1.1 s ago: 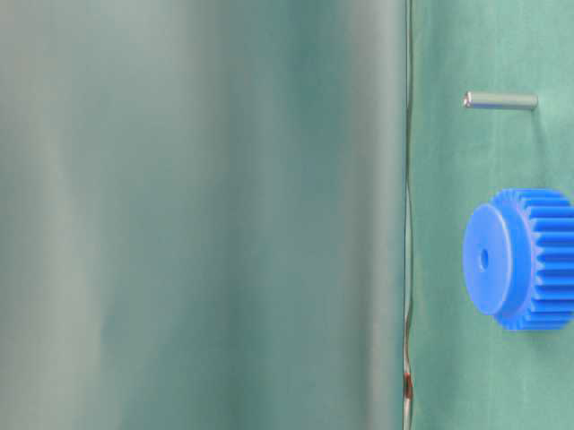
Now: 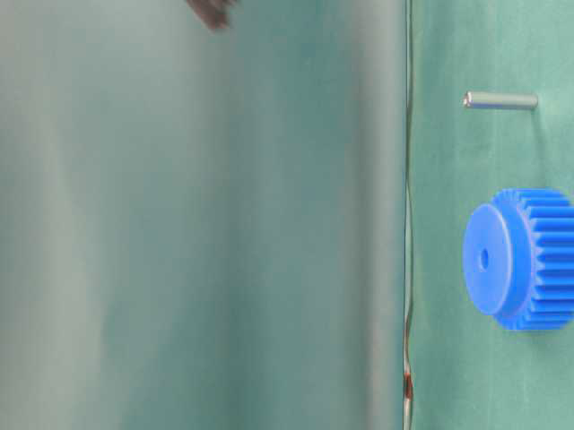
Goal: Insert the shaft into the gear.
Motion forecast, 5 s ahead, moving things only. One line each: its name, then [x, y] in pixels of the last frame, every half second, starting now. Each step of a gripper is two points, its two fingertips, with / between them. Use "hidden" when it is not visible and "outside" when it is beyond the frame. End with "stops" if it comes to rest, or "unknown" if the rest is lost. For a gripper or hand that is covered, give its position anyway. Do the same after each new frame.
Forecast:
silver metal shaft: [500, 100] [500, 100] [500, 100] [501, 101] [504, 101] [435, 98] [410, 154] [398, 245] [433, 257] [465, 257] [488, 258]
black robot gripper: [224, 26]/[213, 26] [343, 62]/[322, 61] [461, 98]/[431, 96] [485, 105]/[461, 102] [479, 103]/[468, 101] [406, 97]/[399, 96] [380, 154]/[375, 152] [369, 246]/[363, 244] [404, 259]/[398, 256] [436, 259]/[431, 256] [460, 260]/[454, 258]

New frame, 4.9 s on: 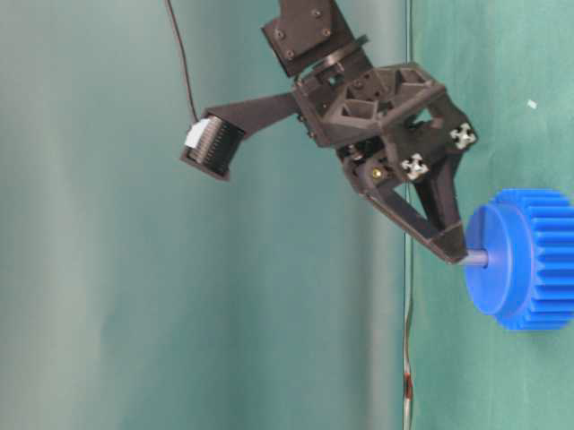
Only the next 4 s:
silver metal shaft: [485, 258] [502, 260] stops
black robot gripper: [457, 260]/[451, 257] [474, 262]/[468, 260] [476, 262]/[469, 260] [426, 264]/[409, 254] [346, 221]/[326, 209] [220, 107]/[208, 100] outside outside outside

